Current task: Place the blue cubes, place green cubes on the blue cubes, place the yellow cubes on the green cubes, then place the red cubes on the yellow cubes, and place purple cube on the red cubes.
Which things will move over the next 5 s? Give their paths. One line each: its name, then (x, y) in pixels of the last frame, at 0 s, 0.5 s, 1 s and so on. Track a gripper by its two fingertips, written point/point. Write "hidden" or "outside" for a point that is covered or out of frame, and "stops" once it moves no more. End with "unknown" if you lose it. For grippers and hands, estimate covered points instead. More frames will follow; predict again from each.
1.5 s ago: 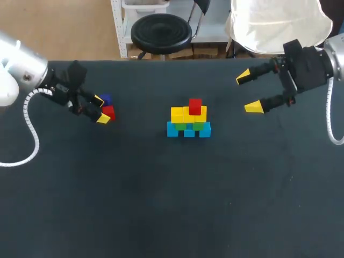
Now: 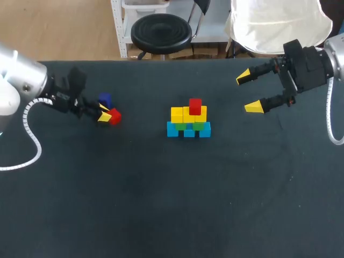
red cube: (113, 117) (113, 116) (112, 116) (112, 116) (115, 118) (120, 114) (125, 108) (130, 103) (135, 103) (141, 105) (149, 102)
robot's left gripper: (108, 114)/(109, 118) (106, 108)/(113, 122) (104, 111)/(117, 126) (106, 112)/(118, 125) (110, 114)/(116, 120) (119, 111)/(122, 117) (126, 99)/(127, 107) (130, 96)/(129, 104) (130, 99)/(130, 107) (142, 99)/(140, 106) (155, 96)/(153, 104)

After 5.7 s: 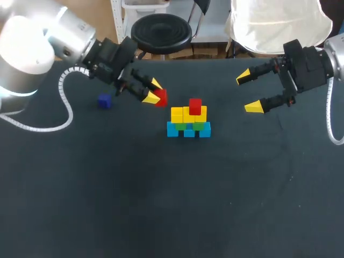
red cube: (160, 98) (169, 99) (177, 101) (180, 103) (183, 104) (183, 105) stops
robot's left gripper: (160, 92)/(158, 99) (178, 92)/(175, 99) (178, 95)/(176, 103) (180, 97)/(178, 104) (183, 99)/(181, 106) stops

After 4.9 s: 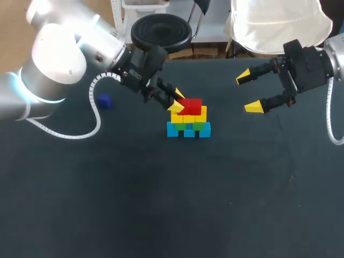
robot's left gripper: (183, 101)/(182, 108) (183, 101)/(182, 108) (183, 102)/(182, 109) (183, 102)/(182, 109) (183, 95)/(182, 112) (171, 81)/(172, 101) (149, 78)/(151, 99) (149, 77)/(150, 97) (134, 48)/(135, 72) (116, 48)/(117, 67) (119, 48)/(116, 69)

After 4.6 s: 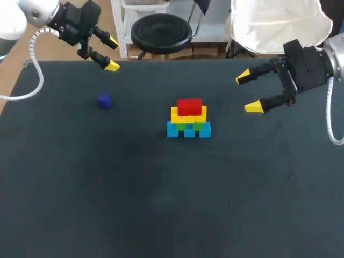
purple cube: (105, 101) (105, 101) (105, 101) (105, 101) (105, 101) (105, 101) (106, 100) (107, 100) (108, 99) (112, 97) (113, 96)
robot's left gripper: (117, 48)/(117, 67) (116, 47)/(111, 69) (93, 69)/(86, 89) (95, 82)/(89, 100) (99, 85)/(94, 103) (103, 87)/(97, 105) (102, 93)/(99, 101) (104, 90)/(96, 106) (104, 91)/(101, 104) (103, 97)/(103, 97) (103, 96)/(102, 100)

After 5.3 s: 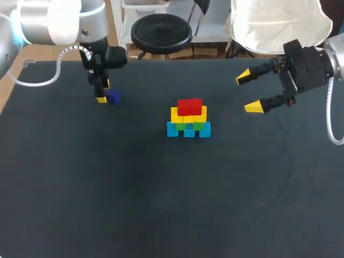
purple cube: (113, 96) (114, 96) (114, 96) (114, 97) (114, 99) (114, 104) (115, 107) (114, 116) (112, 126) (110, 137) (112, 138)
robot's left gripper: (106, 88)/(103, 100) (111, 85)/(106, 104) (113, 85)/(107, 102) (114, 89)/(108, 104) (112, 94)/(109, 102) (113, 98)/(111, 104) (115, 100)/(113, 106) (103, 109)/(103, 115) (103, 129)/(102, 137) (106, 130)/(105, 138) (108, 129)/(106, 140)

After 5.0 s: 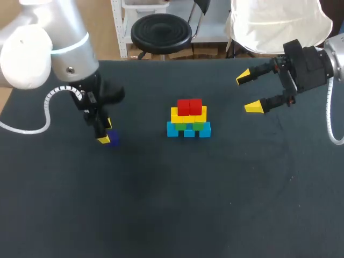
robot's left gripper: (108, 129)/(106, 140) (97, 86)/(100, 103) (92, 72)/(95, 89) (94, 88)/(94, 105) (87, 116)/(84, 134) (93, 129)/(90, 150) (103, 124)/(104, 147) (108, 125)/(108, 146) (109, 128)/(109, 149) (112, 130)/(112, 146) (112, 133)/(113, 144)

